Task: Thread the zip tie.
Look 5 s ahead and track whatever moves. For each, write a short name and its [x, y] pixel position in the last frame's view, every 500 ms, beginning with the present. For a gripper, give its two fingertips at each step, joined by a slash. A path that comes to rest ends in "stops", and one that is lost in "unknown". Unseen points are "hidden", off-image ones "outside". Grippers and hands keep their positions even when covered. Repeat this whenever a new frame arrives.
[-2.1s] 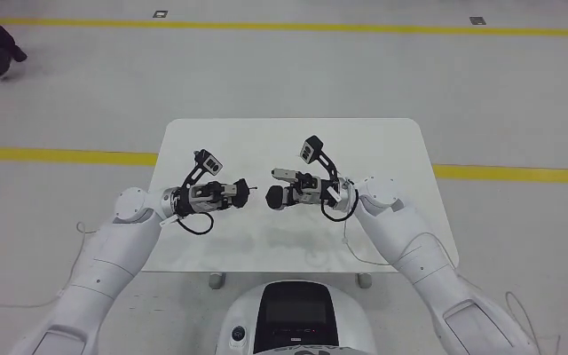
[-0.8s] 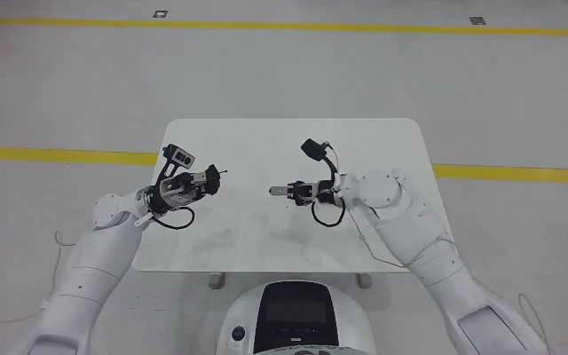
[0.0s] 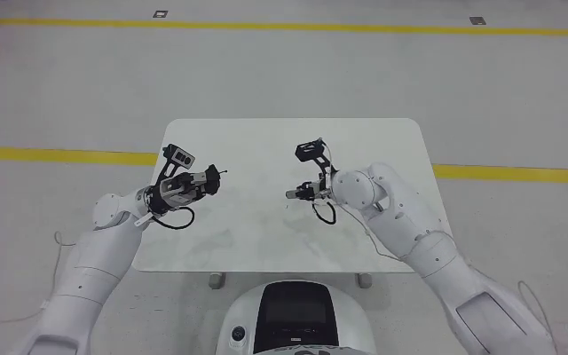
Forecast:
black zip tie: [211, 177] [211, 177] [211, 177] [211, 177] [211, 177] [211, 177] [211, 177] [211, 177] [211, 177] [211, 177] [229, 178]
black zip tie: hidden hidden hidden hidden [326, 194] [326, 194] [326, 194] [326, 193] [326, 188] [328, 186] [323, 177]
robot's left gripper: [219, 175]/[219, 175] [219, 175]/[219, 175] [219, 175]/[219, 175] [219, 175]/[219, 175] [219, 175]/[219, 175] [219, 175]/[219, 175] [219, 175]/[219, 175] [219, 175]/[219, 175] [219, 175]/[219, 175] [219, 175]/[219, 175] [236, 176]/[236, 176]
robot's right gripper: [284, 195]/[323, 182] [292, 200]/[330, 181] [303, 206]/[339, 184] [305, 207]/[340, 185] [317, 201]/[338, 189] [329, 196]/[330, 195] [327, 197]/[334, 193] [329, 194]/[329, 194] [326, 189]/[326, 189] [328, 190]/[329, 190] [321, 170]/[321, 170]

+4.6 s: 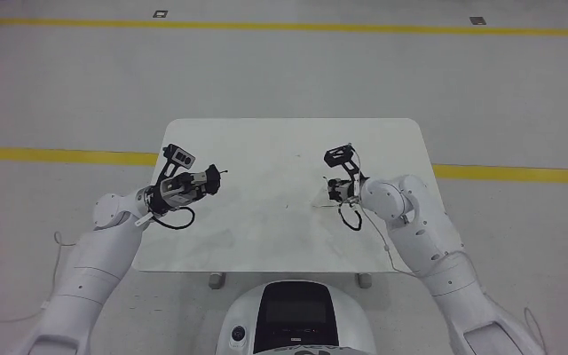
black zip tie: [211, 177] [234, 179] [249, 179] [253, 179] [258, 186] [264, 192] [267, 196] stops
black zip tie: [328, 186] [322, 174] [316, 166] [312, 165] [308, 167] [304, 170] [299, 173] [296, 175] stops
robot's left gripper: [220, 175]/[219, 174] [244, 179]/[244, 179] [256, 179]/[256, 179] [267, 176]/[267, 176] [273, 180]/[273, 180] [274, 191]/[274, 191] stops
robot's right gripper: [327, 189]/[328, 189] [319, 169]/[319, 169] [316, 167]/[316, 167] [309, 164]/[309, 163] [302, 166]/[302, 166] [300, 168]/[300, 168] [298, 170]/[298, 170] [294, 174]/[294, 174] stops

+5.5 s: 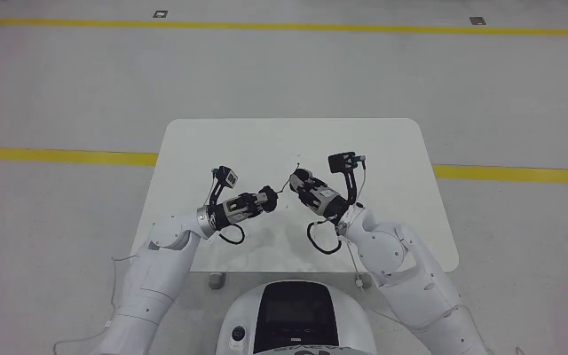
black zip tie: [267, 196] [267, 197] [267, 197] [267, 197] [267, 197] [267, 197] [267, 197] [267, 196] [264, 191] [257, 186] [252, 181]
black zip tie: [292, 177] [292, 179] [291, 181] [288, 184] [288, 185] [289, 185] [290, 185] [291, 185] [288, 177] [279, 170] [271, 160]
robot's left gripper: [276, 194]/[276, 194] [276, 194]/[276, 194] [276, 194]/[276, 194] [276, 194]/[276, 194] [276, 194]/[276, 194] [276, 194]/[276, 194] [276, 194]/[276, 194] [276, 194]/[276, 194] [273, 188]/[273, 188] [264, 184]/[264, 184] [260, 179]/[259, 178]
robot's right gripper: [289, 176]/[290, 176] [290, 178]/[290, 178] [290, 180]/[291, 180] [286, 183]/[286, 183] [286, 184]/[286, 184] [284, 183]/[284, 183] [284, 183]/[284, 183] [279, 184]/[307, 178] [284, 182]/[324, 168] [282, 193]/[330, 162] [280, 196]/[331, 162]

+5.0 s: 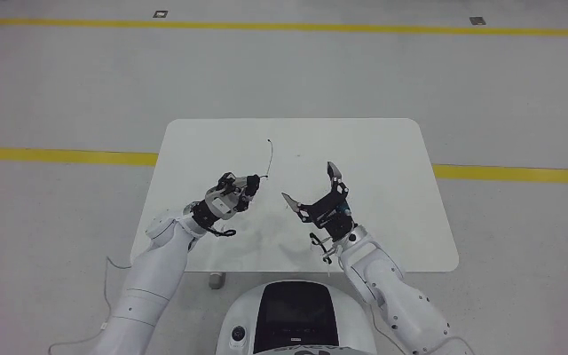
black zip tie: [252, 181] [252, 176] [250, 172] stops
black zip tie: [271, 160] [270, 153] [263, 147] [261, 145] [261, 145] [261, 145] [261, 145] [261, 145] [259, 145] [256, 149] [254, 156]
robot's left gripper: [260, 179]/[259, 178] [259, 174]/[259, 173] [255, 168]/[255, 167] stops
robot's right gripper: [280, 196]/[331, 162] [276, 195]/[328, 158] [273, 186]/[315, 156] [264, 183]/[289, 162] [262, 176]/[276, 165] [260, 174]/[270, 166] [261, 169]/[266, 165] [260, 169]/[269, 162] [263, 166]/[264, 165] [266, 166]/[266, 165] [271, 166]/[271, 166]

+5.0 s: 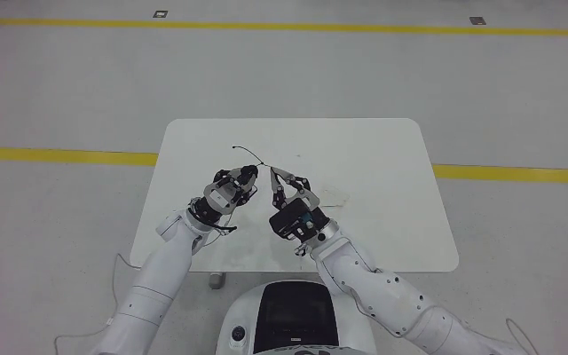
black zip tie: [254, 156] [257, 159] [262, 162] [266, 163] [269, 163] [271, 164] [273, 165] [275, 166] [277, 167] [279, 168] [275, 175]
robot's right gripper: [271, 166]/[271, 166] [274, 167]/[275, 166] [279, 166]/[280, 165] [283, 165]/[284, 164] [287, 164]/[288, 164] [290, 165]/[290, 164] [291, 167]/[291, 166] [292, 168]/[293, 168] stops

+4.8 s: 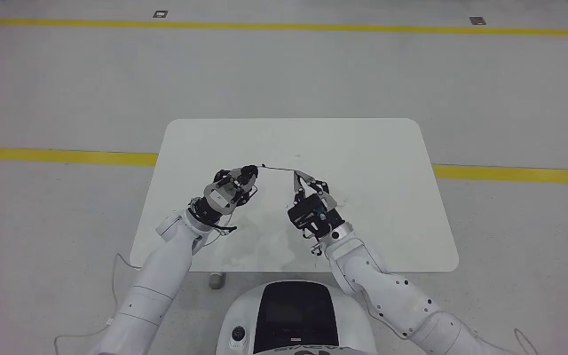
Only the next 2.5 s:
black zip tie: [249, 170] [250, 170] [250, 170] [240, 181] stops
black zip tie: [280, 169] [266, 184] [262, 183] [249, 193] stops
robot's left gripper: [255, 168]/[255, 167] [255, 168]/[255, 167] [255, 168]/[255, 167] [245, 180]/[245, 179] stops
robot's right gripper: [295, 170]/[295, 170] [297, 169]/[298, 168] [279, 193]/[326, 164] [298, 191]/[349, 161] [302, 190]/[353, 161] [302, 190]/[353, 161]

